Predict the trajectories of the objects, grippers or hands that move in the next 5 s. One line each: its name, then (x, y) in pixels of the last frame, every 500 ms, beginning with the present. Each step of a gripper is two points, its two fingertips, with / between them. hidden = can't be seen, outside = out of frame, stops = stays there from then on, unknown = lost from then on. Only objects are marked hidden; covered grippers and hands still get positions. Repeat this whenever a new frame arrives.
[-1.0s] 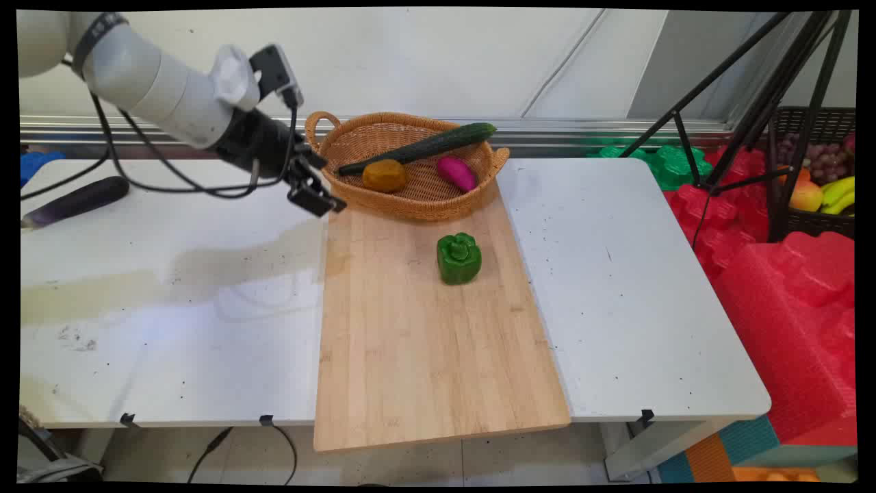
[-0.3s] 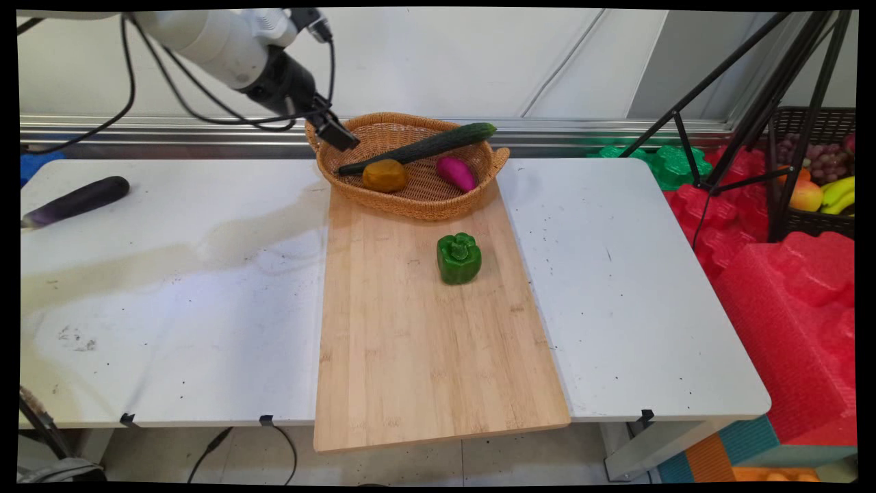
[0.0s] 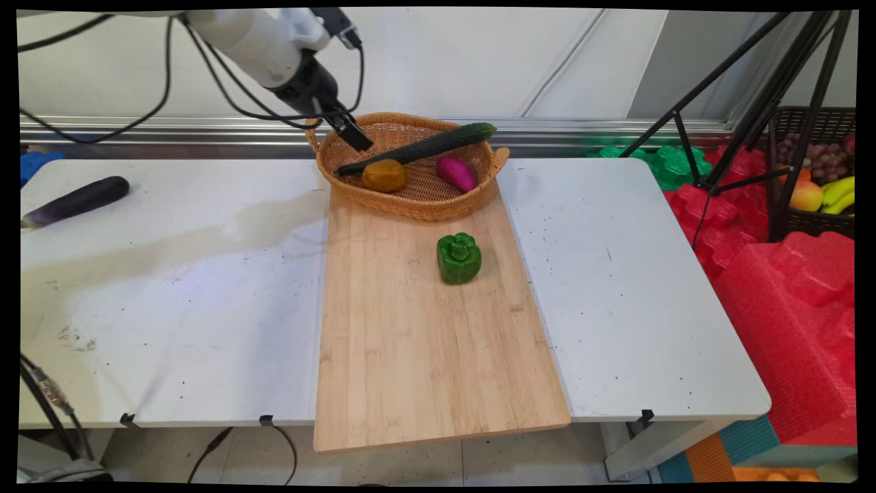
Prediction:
yellow-brown potato: (385, 175) (385, 175) (385, 175) (385, 175) (385, 157) (381, 128) (375, 149) (368, 196) (373, 221) (381, 238) (385, 251)
black robot gripper: (364, 149)/(368, 140) (384, 168)/(380, 153) (400, 186)/(387, 164) (396, 185)/(387, 167) (396, 166)/(387, 149) (393, 138)/(386, 122) (386, 159)/(381, 143) (377, 209)/(376, 192) (383, 235)/(380, 217) (392, 252)/(386, 233) (393, 263)/(387, 244)

